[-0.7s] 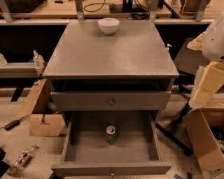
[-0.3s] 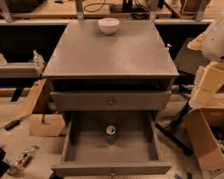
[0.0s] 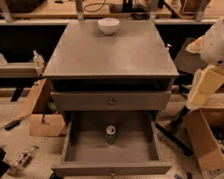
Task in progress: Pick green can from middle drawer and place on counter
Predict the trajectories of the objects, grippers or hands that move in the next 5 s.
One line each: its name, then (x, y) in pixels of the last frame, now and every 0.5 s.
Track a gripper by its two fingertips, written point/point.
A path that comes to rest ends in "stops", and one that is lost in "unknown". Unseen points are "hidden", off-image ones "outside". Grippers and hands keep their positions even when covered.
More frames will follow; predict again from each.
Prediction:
robot gripper: (187, 49)/(189, 107) (176, 78)/(176, 127) (171, 91)/(166, 135) (169, 94)/(161, 137) (166, 95)/(159, 137) (148, 108)/(142, 146) (134, 118)/(129, 151) (124, 123)/(118, 152) (117, 123)/(111, 148) (112, 124)/(106, 144) (110, 127)/(105, 139)

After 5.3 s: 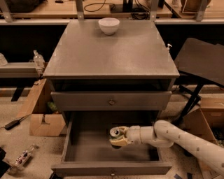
green can: (116, 138) (123, 128) (132, 98) (131, 68) (127, 51) (125, 44) (126, 46) stops
robot gripper: (115, 128)/(110, 141) (122, 116)/(117, 131) (130, 84)/(125, 100) (130, 54)/(122, 68) (126, 39)/(118, 50) (124, 34)/(115, 42) (125, 38)/(117, 45) (126, 40)/(118, 47) (126, 40)/(118, 47) (126, 38)/(116, 49) (126, 37)/(114, 52)

